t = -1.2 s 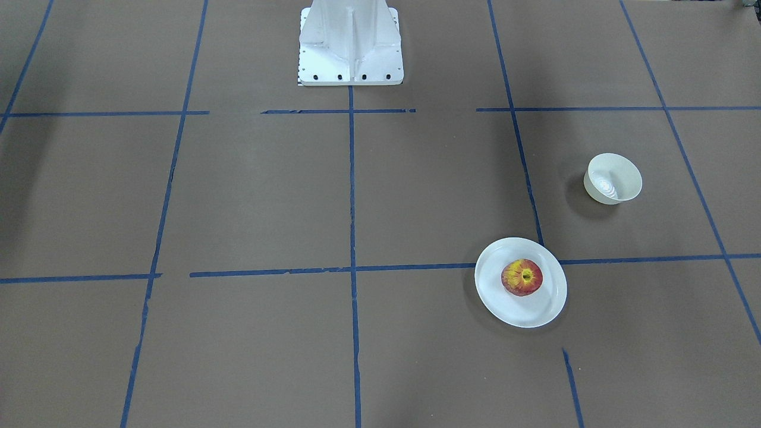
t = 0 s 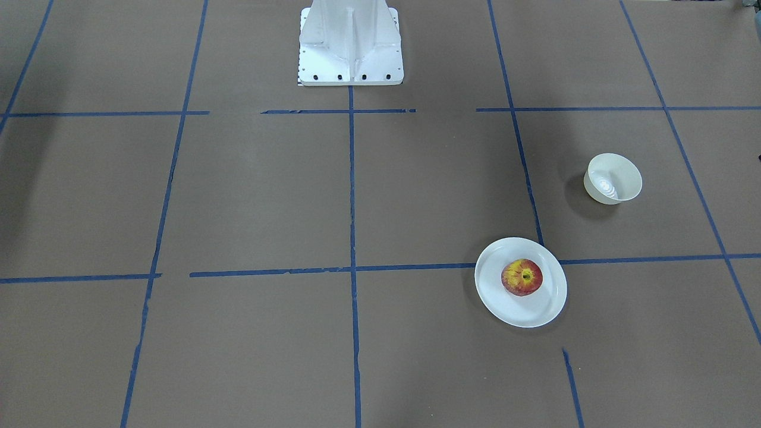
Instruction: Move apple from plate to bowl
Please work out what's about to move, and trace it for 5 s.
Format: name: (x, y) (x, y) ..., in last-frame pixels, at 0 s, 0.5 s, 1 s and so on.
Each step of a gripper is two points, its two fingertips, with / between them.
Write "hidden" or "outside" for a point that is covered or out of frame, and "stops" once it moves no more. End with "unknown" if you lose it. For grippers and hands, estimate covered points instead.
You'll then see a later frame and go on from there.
red-yellow apple: (522, 277) (522, 277) (522, 277) (522, 277) (522, 277) (523, 278) (549, 262) (600, 230) (650, 198) (643, 186) (635, 174)
robot's left gripper: outside (674, 230)/(627, 224) (577, 262)/(532, 264) (553, 278)/(510, 283) (540, 276)/(499, 280) (539, 279)/(500, 283) (540, 282)/(508, 286) (605, 265)/(570, 268) (664, 204)/(627, 202) (681, 178)/(647, 176) (653, 174)/(624, 173)

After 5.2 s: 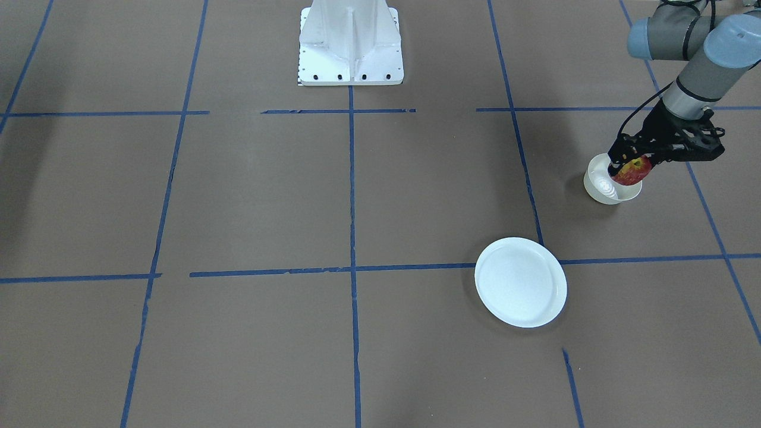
red-yellow apple: (631, 169) (626, 172) (620, 175) (614, 178) stops
robot's left gripper: (639, 174)/(611, 175) (629, 176)/(602, 177) (623, 176)/(595, 177) (628, 175)/(593, 176) (631, 170)/(594, 168) (722, 167)/(676, 162) outside/(754, 136) outside stops

